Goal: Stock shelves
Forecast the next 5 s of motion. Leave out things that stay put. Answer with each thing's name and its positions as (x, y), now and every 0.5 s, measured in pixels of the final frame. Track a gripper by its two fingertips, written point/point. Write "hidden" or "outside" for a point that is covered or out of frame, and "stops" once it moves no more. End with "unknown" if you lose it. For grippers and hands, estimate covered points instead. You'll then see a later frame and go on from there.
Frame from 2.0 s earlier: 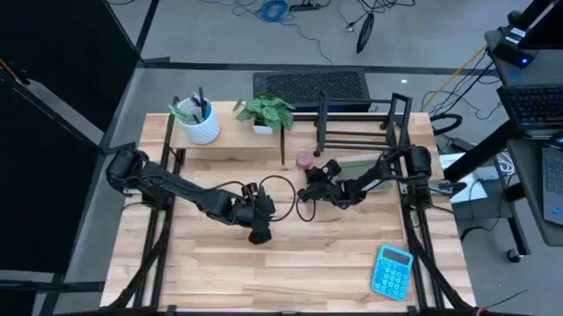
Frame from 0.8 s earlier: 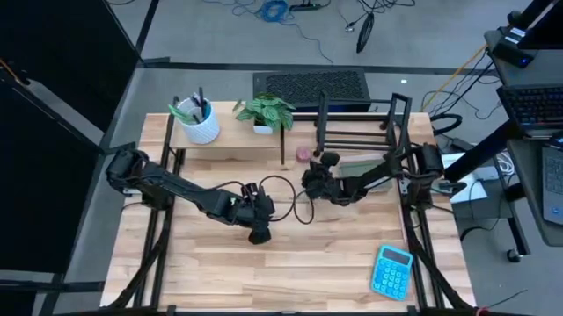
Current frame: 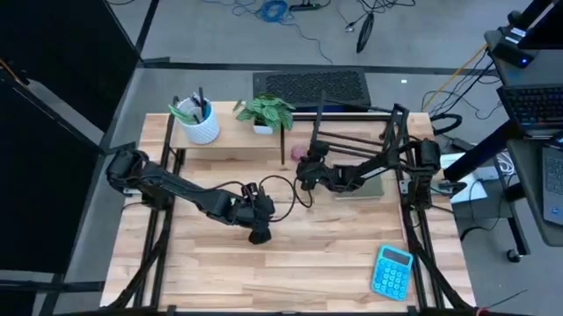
right gripper: (299, 164)/(304, 156) (306, 175)/(311, 162) (329, 172)/(334, 159) (333, 167)/(338, 154) (337, 162)/(341, 150) (340, 158)/(344, 147) (339, 161)/(344, 149) (339, 173)/(344, 160) (339, 185)/(343, 173) (339, 197)/(342, 185) (337, 205)/(340, 192)

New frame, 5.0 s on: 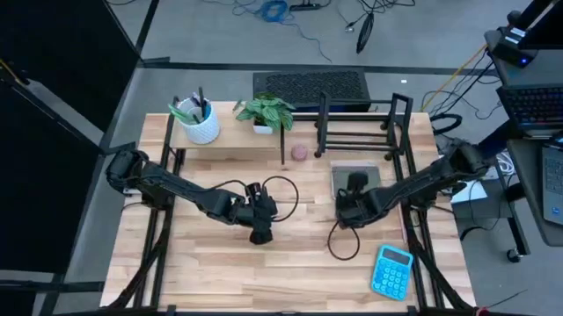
green notebook: (356, 182) (356, 182) (356, 181) (354, 183) (343, 176) (340, 156) (354, 126) (344, 109) (338, 112) (335, 115) (334, 118)
left gripper: (270, 223)/(273, 211) (270, 223)/(273, 211) (270, 223)/(273, 211) (270, 223)/(273, 211) (270, 223)/(273, 211) (274, 211)/(271, 197) (275, 204)/(271, 191) stops
right gripper: (337, 205)/(340, 192) (333, 206)/(338, 195) (337, 200)/(339, 194) (340, 192)/(343, 187) (344, 180)/(348, 176) (345, 162)/(350, 157) (358, 134)/(363, 132) (347, 117)/(352, 116) (339, 117)/(344, 115) (334, 119)/(339, 116) (333, 121)/(338, 119)

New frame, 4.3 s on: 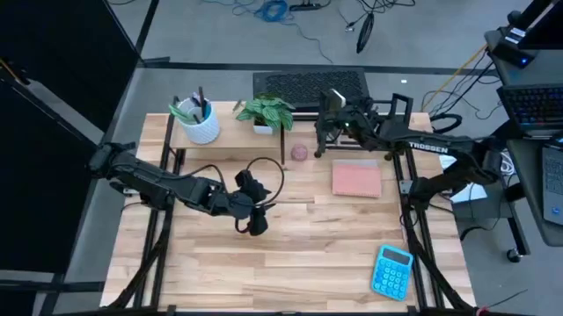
green notebook: (335, 114) (334, 117) (333, 120) (333, 123) (328, 126) (323, 129) (320, 132) stops
black book rack: (363, 127) (363, 128) (363, 129) (363, 130) (360, 131) (357, 133) (353, 135) stops
right gripper: (334, 118)/(340, 115) (333, 120)/(338, 118) (332, 123)/(337, 120) (331, 126)/(336, 123) (326, 130)/(332, 127) (322, 134)/(327, 131) (319, 140)/(325, 136) (327, 153)/(335, 142) (336, 186)/(343, 172) (340, 200)/(347, 188) (342, 195)/(351, 185)

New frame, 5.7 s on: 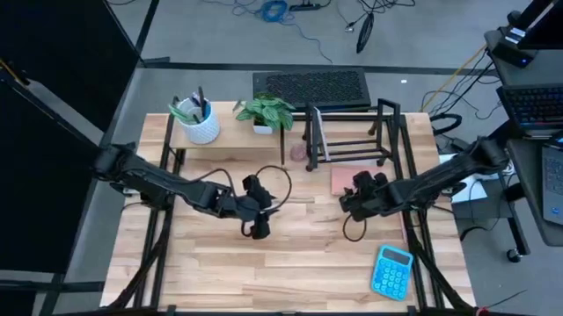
pink notebook: (355, 179) (337, 195) (322, 208) (321, 212) (321, 216) (320, 218) (319, 219) (322, 232) (324, 238) stops
left gripper: (280, 210)/(276, 197) (283, 211)/(279, 198) (286, 213)/(282, 200) (289, 219)/(287, 206) (291, 226)/(291, 213) (295, 227)/(295, 215) (297, 223)/(295, 212) (299, 244)/(300, 233) (304, 238)/(305, 226) (309, 221)/(307, 210) (309, 228)/(308, 218)
right gripper: (343, 189)/(353, 182) (325, 209)/(333, 201) (313, 225)/(318, 216) (320, 225)/(325, 215) (328, 224)/(333, 214) (333, 229)/(337, 217) (336, 242)/(335, 228) (336, 253)/(335, 239) (334, 257)/(333, 243) stops

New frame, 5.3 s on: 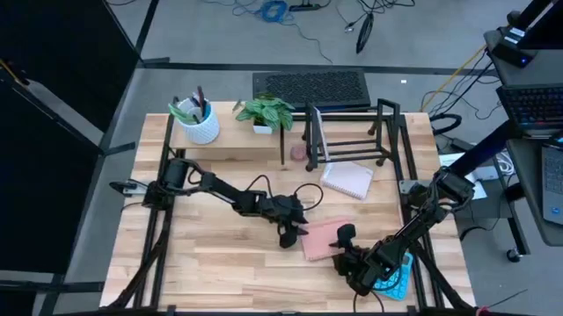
pink notebook: (326, 239) (327, 241) (327, 239) (328, 229) (333, 199) (342, 165) (350, 127) (338, 123) (329, 129) stops
left gripper: (309, 233)/(308, 222) (307, 238)/(308, 227) (307, 237)/(308, 226) (305, 230)/(304, 218) (296, 212)/(294, 199) (291, 207)/(289, 194) stops
right gripper: (333, 257)/(329, 245) (333, 256)/(329, 243) (332, 252)/(330, 244) (336, 239)/(335, 234) (341, 206)/(346, 202) (350, 176)/(355, 173) (354, 139)/(359, 137) (339, 132)/(344, 130) (328, 138)/(334, 135) (325, 140)/(332, 137) (322, 141)/(332, 136)

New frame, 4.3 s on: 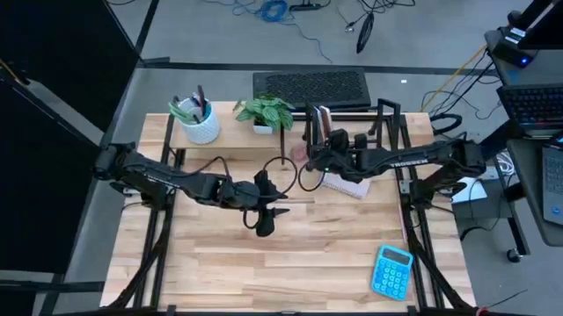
lavender spiral notebook: (347, 178) (347, 178) (347, 178) (347, 178) (347, 178) (347, 178) (337, 196) (331, 213) stops
left gripper: (290, 210)/(289, 197) (290, 210)/(289, 197) (290, 210)/(289, 197) (290, 210)/(289, 197) (290, 210)/(289, 197) (290, 210)/(289, 197) (290, 210)/(289, 197) (290, 210)/(289, 197) (291, 212)/(290, 199) (295, 214)/(293, 201) (300, 217)/(299, 205)
right gripper: (326, 140)/(332, 137) (323, 140)/(332, 136) (320, 141)/(333, 135) (323, 145)/(335, 137) (332, 192)/(342, 182) (338, 193)/(347, 185) (332, 216)/(338, 208) (328, 237)/(332, 229) (328, 244)/(331, 232) (333, 243)/(335, 228) (335, 241)/(336, 226)

